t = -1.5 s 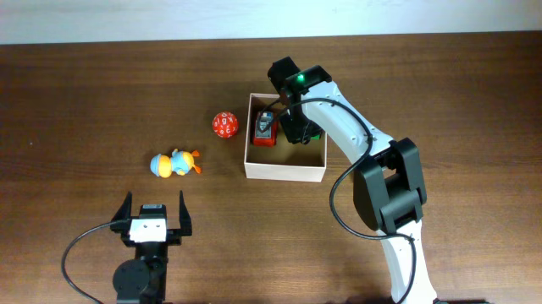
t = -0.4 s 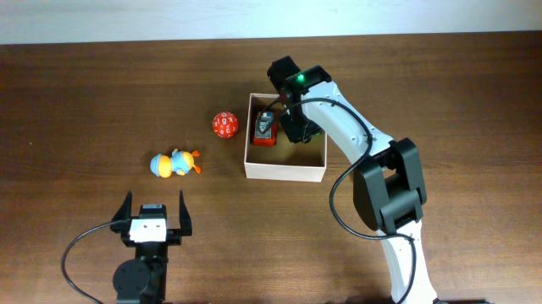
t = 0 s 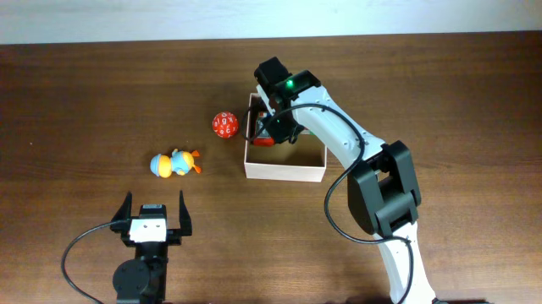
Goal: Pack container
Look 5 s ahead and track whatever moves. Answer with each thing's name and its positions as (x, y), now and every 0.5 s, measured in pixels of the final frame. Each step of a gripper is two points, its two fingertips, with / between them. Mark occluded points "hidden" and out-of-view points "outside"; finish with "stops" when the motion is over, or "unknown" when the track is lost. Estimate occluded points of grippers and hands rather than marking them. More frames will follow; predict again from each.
robot's right gripper: (284, 132)/(286, 130) (294, 125)/(296, 124) (296, 127)/(298, 126) (298, 128)/(300, 127) (283, 129)/(285, 128) (271, 133)/(272, 132) (271, 134)/(272, 132) (272, 138)/(272, 138) (266, 139)/(266, 139) (278, 144)/(278, 144) (288, 156)/(288, 156)

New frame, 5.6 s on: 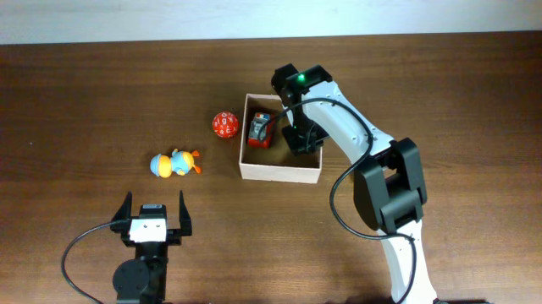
robot's right gripper: (308, 152)/(308, 152) (314, 150)/(314, 149) (304, 149)/(308, 146) (287, 123)/(315, 109) (337, 109)/(370, 104) (354, 140)/(387, 136) (352, 168)/(383, 165) (349, 178)/(377, 178) (349, 178)/(374, 178) (350, 184)/(374, 184) (353, 180)/(370, 180)

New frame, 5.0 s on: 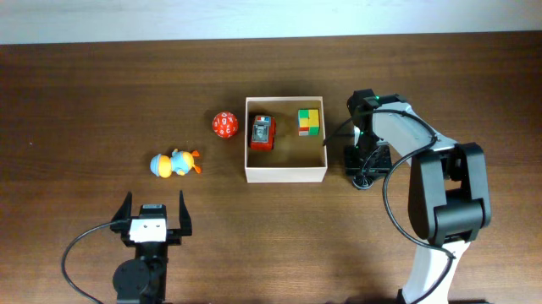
round black cap: (362, 178) (367, 170) (371, 128) (318, 100) (294, 112) (288, 119) (286, 120) (285, 120) (285, 119) (284, 121) (284, 126)
robot's right gripper: (353, 180)/(370, 180) (357, 179)/(372, 179) (368, 123)/(384, 124) (296, 101)/(308, 96) (278, 113)/(294, 106) (277, 120)/(291, 114) (274, 125)/(293, 118) (275, 126)/(294, 118) (274, 123)/(292, 114) (272, 125)/(287, 115) (268, 132)/(283, 122)

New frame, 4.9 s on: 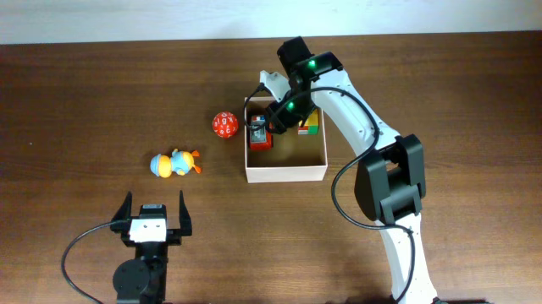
robot's right gripper: (267, 131)/(282, 120) (270, 135)/(284, 125) (268, 119)/(283, 109) (280, 108)/(294, 98) (284, 125)/(295, 119) (272, 129)/(282, 123) (270, 129)/(280, 121) (267, 128)/(275, 121) (272, 124)/(280, 117) (278, 124)/(287, 119) (273, 123)/(282, 118)

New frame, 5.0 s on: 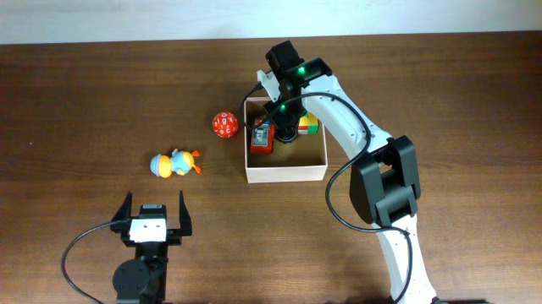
robot's left gripper: (132, 194)/(179, 193) (132, 194)/(179, 193) (132, 194)/(179, 193) (132, 194)/(179, 193) (132, 194)/(179, 193) (132, 194)/(179, 193) (134, 192)/(181, 192) (125, 164)/(178, 170) (139, 125)/(187, 130) (158, 137)/(199, 136) (166, 161)/(203, 159)
robot's right gripper: (273, 123)/(282, 118) (267, 124)/(275, 118) (270, 125)/(278, 119) (273, 118)/(287, 109) (310, 69)/(348, 64) (411, 42)/(453, 63) (445, 43)/(485, 69) stops

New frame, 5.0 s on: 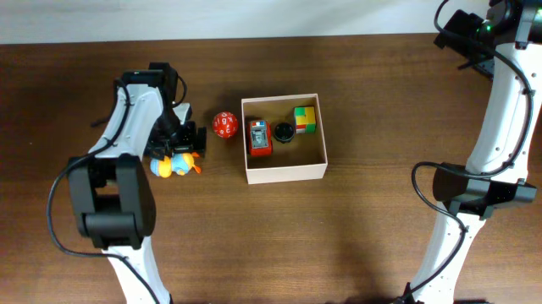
blue and orange toy duck: (174, 163) (173, 160) (173, 159) (173, 160) (170, 134) (240, 124) (264, 139) (268, 148) (274, 156) (280, 160) (281, 158)
robot's left gripper: (166, 160)/(203, 158) (168, 160)/(194, 159) (175, 153)/(183, 152) (178, 154)/(178, 154) (175, 125)/(175, 125) (255, 116)/(255, 116) (265, 126)/(265, 126) (268, 140)/(268, 140) (271, 141)/(273, 141) (263, 137)/(281, 142) (214, 102)/(245, 103)

